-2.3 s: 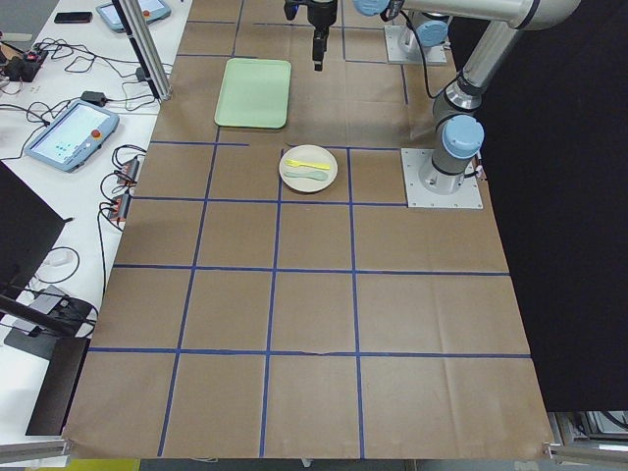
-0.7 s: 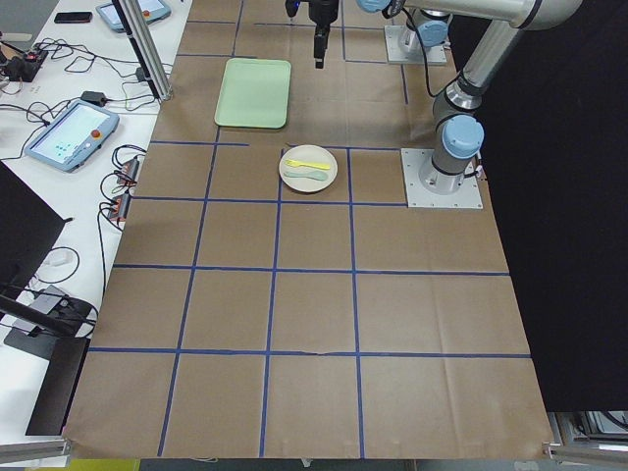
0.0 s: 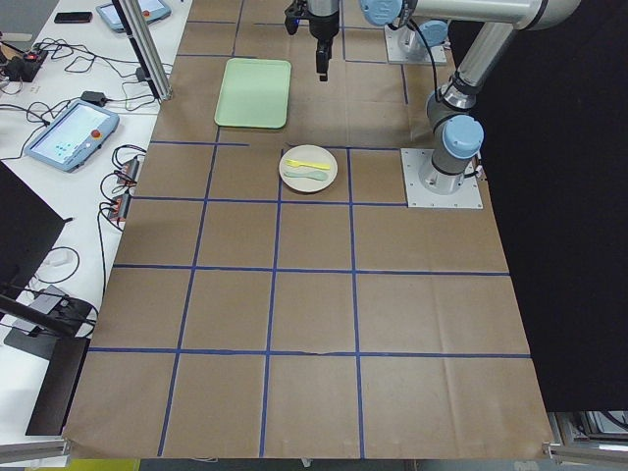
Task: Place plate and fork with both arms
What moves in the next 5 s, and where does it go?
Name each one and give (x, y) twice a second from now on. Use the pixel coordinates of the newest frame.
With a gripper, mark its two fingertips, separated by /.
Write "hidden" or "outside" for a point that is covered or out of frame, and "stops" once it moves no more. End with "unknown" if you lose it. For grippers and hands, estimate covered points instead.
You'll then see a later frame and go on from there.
pale green spoon: (307, 176) (307, 176) (307, 176) (307, 176) (307, 176) (307, 176) (307, 176) (307, 176) (305, 173) (303, 170) (298, 164)
robot's left gripper: (323, 79)/(327, 59) (325, 117)/(328, 94) (316, 150)/(321, 127) (304, 179)/(310, 155) (300, 195)/(304, 171) (297, 196)/(300, 172) (294, 196)/(297, 172) (295, 197)/(297, 176) (298, 199)/(299, 181) (299, 191)/(299, 189) (297, 187)/(297, 186)

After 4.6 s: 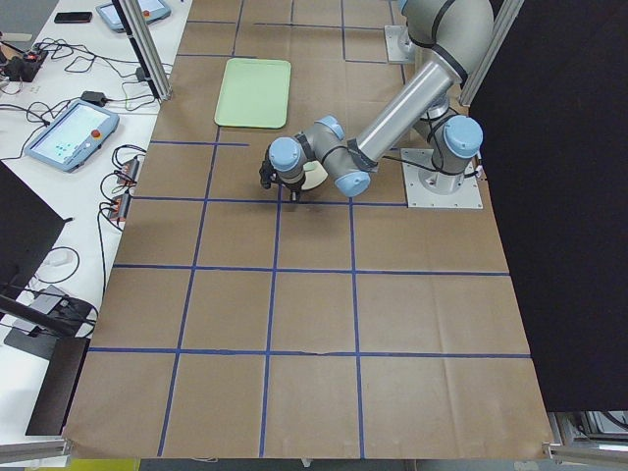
white round plate: (306, 166) (301, 159) (291, 139) (272, 113) (254, 94) stops
yellow plastic fork: hidden hidden hidden (266, 104) hidden hidden hidden hidden hidden (251, 92) (251, 92)
pale green spoon: (302, 170) (297, 162) hidden hidden hidden hidden hidden hidden hidden (251, 97) (251, 97)
robot's left gripper: (299, 191)/(299, 190) (296, 185)/(296, 184) (285, 163)/(286, 162) (265, 132)/(265, 131) (248, 115)/(248, 114) (248, 110)/(248, 109) (244, 111)/(244, 110) (243, 113)/(245, 108) (246, 104)/(254, 83) (281, 73)/(290, 51) (309, 65)/(317, 42)

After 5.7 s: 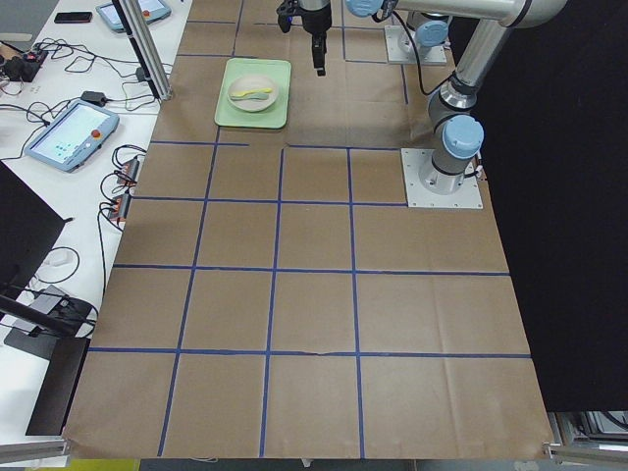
robot's right gripper: outside (284, 3)/outside (265, 28)/(266, 14) (257, 48)/(258, 32) (251, 68)/(253, 53) (252, 84)/(254, 70) (255, 90)/(256, 78) (256, 90)/(257, 82) stops

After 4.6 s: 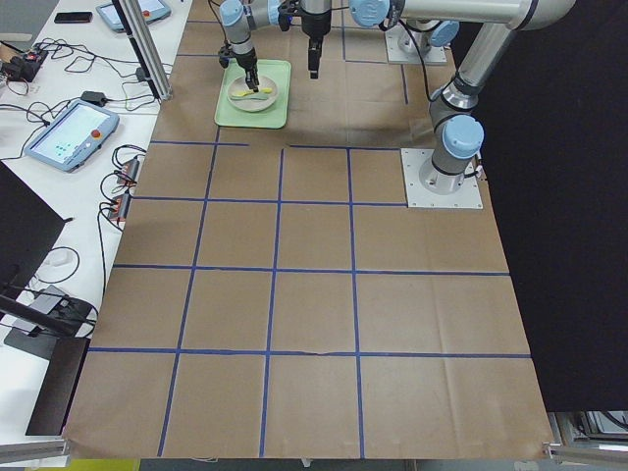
yellow plastic fork: (251, 92) (251, 92) (251, 92) (251, 91) (249, 88) (247, 85) (248, 80) (253, 68) (258, 57) (258, 58) (255, 67)
robot's right gripper: (257, 92)/(257, 86) (257, 93)/(257, 86) (259, 96)/(259, 89) (258, 96)/(259, 89) (258, 94)/(258, 90) (257, 92)/(257, 89) (255, 82)/(256, 78) (263, 59)/(264, 56) (269, 51)/(270, 48) (263, 67)/(264, 64) (262, 69)/(263, 66)

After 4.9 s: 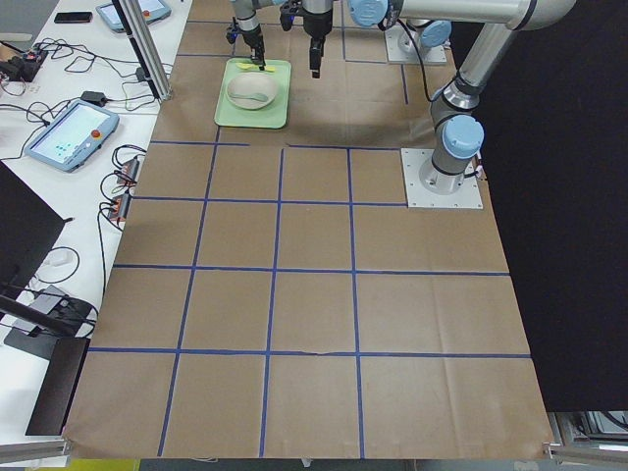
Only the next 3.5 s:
robot's right gripper: (262, 70)/(263, 67) (259, 65)/(262, 55) (268, 38)/(270, 25) (291, 10)/outside outside stops

